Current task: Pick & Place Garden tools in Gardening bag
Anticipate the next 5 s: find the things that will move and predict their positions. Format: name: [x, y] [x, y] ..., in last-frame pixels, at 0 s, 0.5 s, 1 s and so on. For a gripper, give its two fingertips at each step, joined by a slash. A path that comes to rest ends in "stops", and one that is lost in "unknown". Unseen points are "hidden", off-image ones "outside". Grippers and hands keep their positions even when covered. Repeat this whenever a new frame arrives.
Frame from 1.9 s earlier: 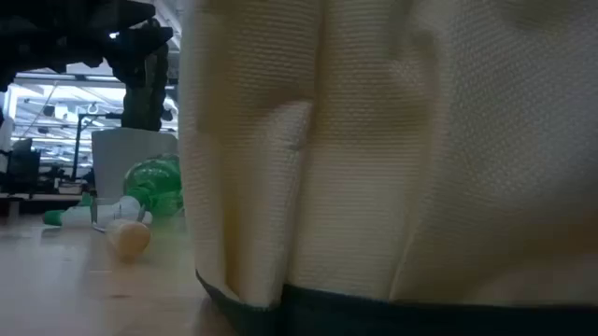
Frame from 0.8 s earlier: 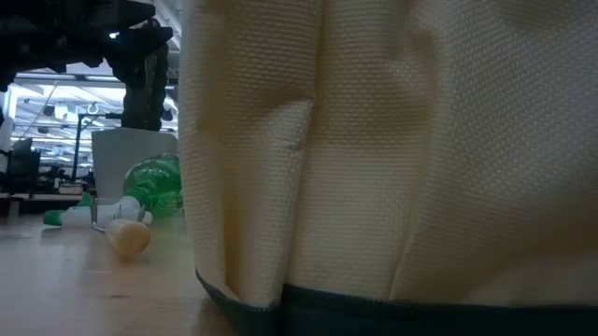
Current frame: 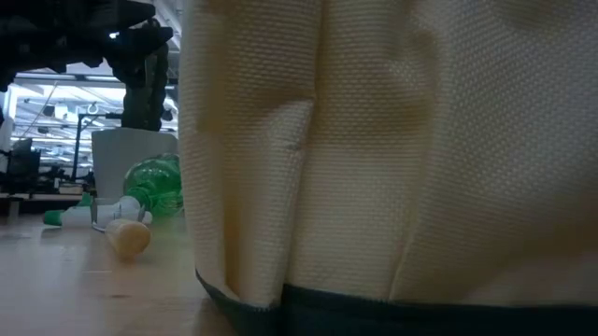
robot's right gripper: [499, 88]/[469, 96] [499, 88]/[469, 96] [501, 63]/[469, 78] [495, 32]/[465, 55] [487, 20]/[455, 46] [505, 22]/[458, 52] [486, 32]/[451, 66] [487, 37]/[451, 70] [496, 85]/[451, 98] [510, 128]/[461, 135] [538, 168]/[483, 169]

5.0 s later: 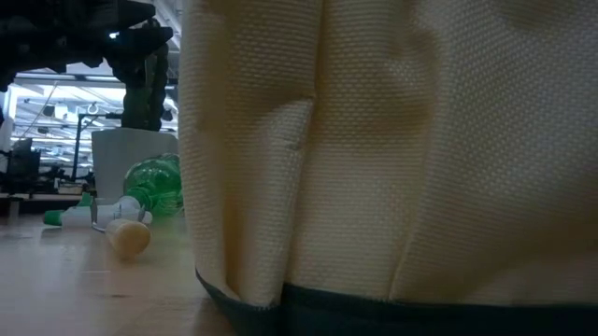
robot's right gripper: [538, 168]/[483, 169] [539, 205]/[481, 198] [530, 216]/[488, 210] [508, 212]/[494, 211] [501, 210]/[492, 211] [490, 202]/[485, 204] [482, 189]/[477, 191] [466, 167]/[461, 169] [434, 112]/[430, 115] [406, 39]/[402, 43] outside

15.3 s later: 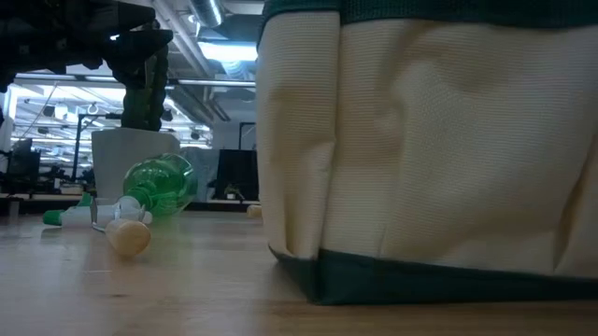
beige and green gardening bag: [434, 150] [438, 148] [448, 140] [422, 151] [404, 157] [398, 157] [390, 159] [382, 164] [382, 169] [384, 174] [385, 178]
robot's right gripper: [415, 14]/[398, 37] [402, 58]/[402, 58] [393, 67]/[393, 67] [380, 106]/[380, 106] [383, 107]/[383, 107] [381, 110]/[381, 110] [375, 109]/[375, 109] [379, 122]/[379, 122] [378, 122]/[378, 122] [373, 119]/[374, 120] [360, 86]/[363, 92]

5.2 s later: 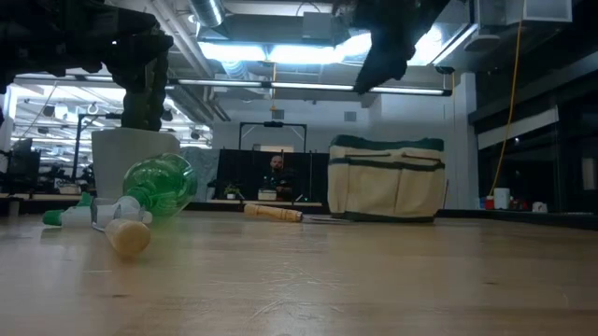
robot's right gripper: [358, 71]/[359, 81] [358, 28]/[354, 47] [345, 64]/[339, 81] [312, 109]/[310, 117] [293, 146]/[298, 145] [285, 175]/[292, 171] [285, 190]/[290, 185] [285, 190]/[288, 184] [288, 183]/[282, 175] [285, 194]/[283, 190] [290, 209]/[290, 205]

